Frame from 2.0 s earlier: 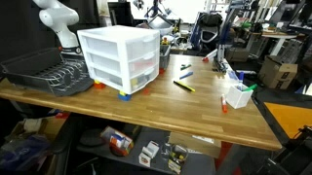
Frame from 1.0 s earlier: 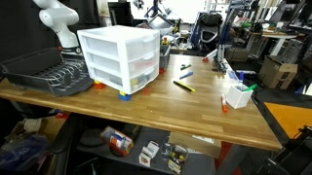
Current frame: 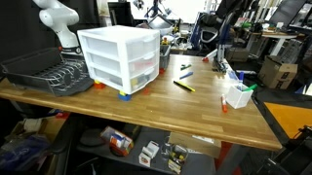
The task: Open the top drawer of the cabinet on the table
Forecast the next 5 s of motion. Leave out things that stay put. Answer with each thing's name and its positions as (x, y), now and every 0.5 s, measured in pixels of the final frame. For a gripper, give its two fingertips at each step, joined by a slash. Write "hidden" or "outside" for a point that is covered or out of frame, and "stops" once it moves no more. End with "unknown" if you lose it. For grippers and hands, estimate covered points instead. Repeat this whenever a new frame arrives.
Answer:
gripper: (231, 25)/(217, 29) (226, 29)/(213, 34) (224, 29)/(210, 33) (202, 37)/(187, 35) (182, 46)/(166, 37) (181, 44)/(164, 34) (171, 44)/(156, 29) (168, 45)/(153, 30) (158, 44)/(145, 25) (165, 50)/(153, 32) (164, 52)/(153, 35)

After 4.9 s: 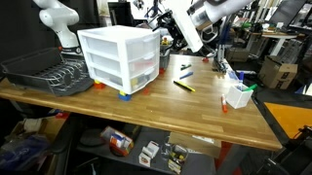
gripper: (165, 49)/(154, 32) (159, 59)/(149, 43) (158, 56)/(147, 40) (161, 48)/(151, 32) (158, 49)/(149, 33) (154, 43)/(149, 32) (155, 39)/(152, 32) (158, 26)/(157, 19) (157, 26)/(156, 19) (154, 42)/(153, 38) (155, 48)/(152, 35)

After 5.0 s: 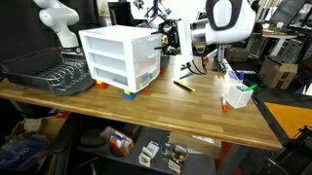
gripper: (155, 48)/(152, 35) (153, 49)/(151, 40) (151, 42)/(151, 42) (153, 51)/(150, 40) (155, 53)/(150, 34) (150, 48)/(148, 39) (150, 41)/(149, 38) (150, 41)/(149, 38) (151, 41)/(150, 38) (154, 42)/(152, 39) (157, 43)/(156, 40)

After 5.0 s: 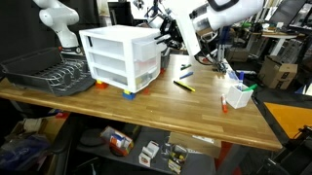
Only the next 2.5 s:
translucent plastic drawer: (129, 43) (133, 44) (140, 45) (146, 45) (149, 45) (151, 45)
gripper: (157, 43)/(156, 40) (164, 44)/(162, 40) (173, 44)/(172, 41) (180, 43)/(178, 40) (185, 43)/(183, 40) (193, 44)/(188, 38)

